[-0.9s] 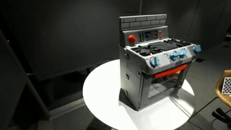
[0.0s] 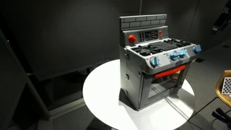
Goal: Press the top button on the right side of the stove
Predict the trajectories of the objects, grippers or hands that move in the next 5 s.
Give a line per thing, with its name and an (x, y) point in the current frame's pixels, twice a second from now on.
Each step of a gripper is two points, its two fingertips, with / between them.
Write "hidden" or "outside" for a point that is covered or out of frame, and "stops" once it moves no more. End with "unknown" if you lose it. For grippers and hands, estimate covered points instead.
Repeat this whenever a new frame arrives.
black robot gripper: (212, 34)/(221, 32) (195, 32)/(204, 30) (179, 30)/(188, 28) (172, 32)/(182, 29) (166, 33)/(177, 30) (163, 33)/(175, 31) (161, 33)/(173, 31) (162, 33)/(174, 31) (170, 31)/(181, 29) (191, 22)/(202, 22) (214, 13)/(224, 14)

